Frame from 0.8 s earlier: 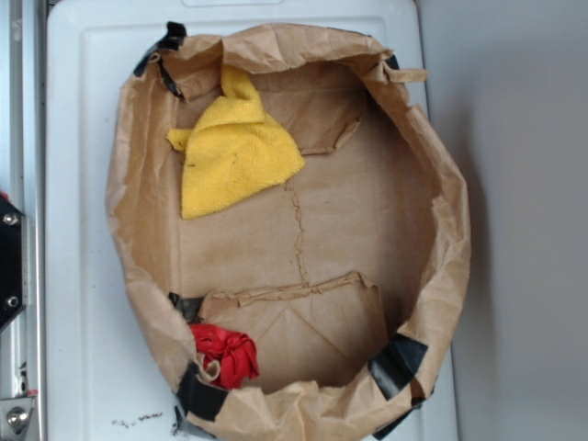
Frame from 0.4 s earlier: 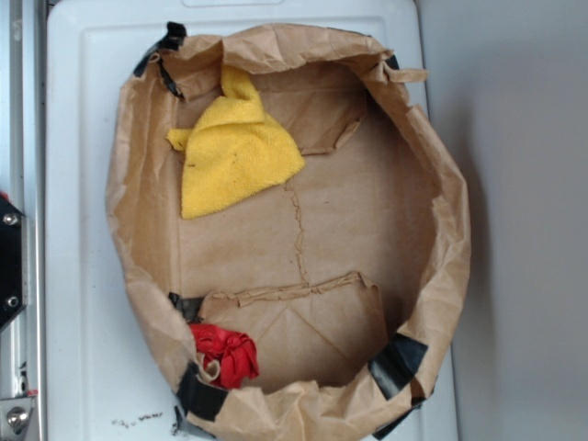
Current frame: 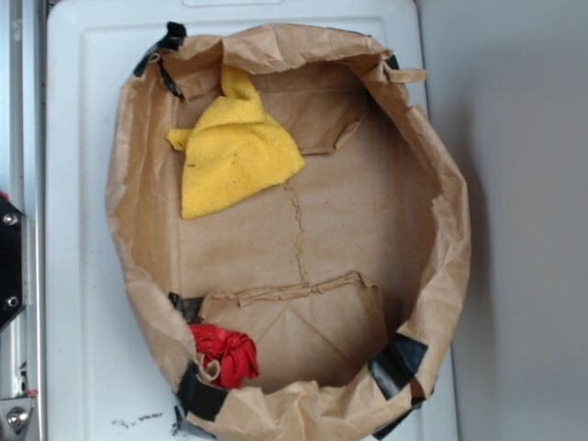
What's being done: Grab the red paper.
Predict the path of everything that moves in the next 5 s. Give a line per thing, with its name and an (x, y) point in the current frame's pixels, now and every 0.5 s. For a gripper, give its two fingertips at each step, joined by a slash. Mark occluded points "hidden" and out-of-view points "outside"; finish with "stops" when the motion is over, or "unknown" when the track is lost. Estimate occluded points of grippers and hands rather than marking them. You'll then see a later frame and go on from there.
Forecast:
black robot gripper: outside outside (186, 227)/(196, 324) (263, 234)/(275, 331) (255, 239)/(278, 323) (248, 239)/(283, 305) (250, 242)/(287, 303) (231, 257)/(267, 314) (217, 281)/(253, 337) (212, 297)/(248, 353) (205, 308)/(241, 365)

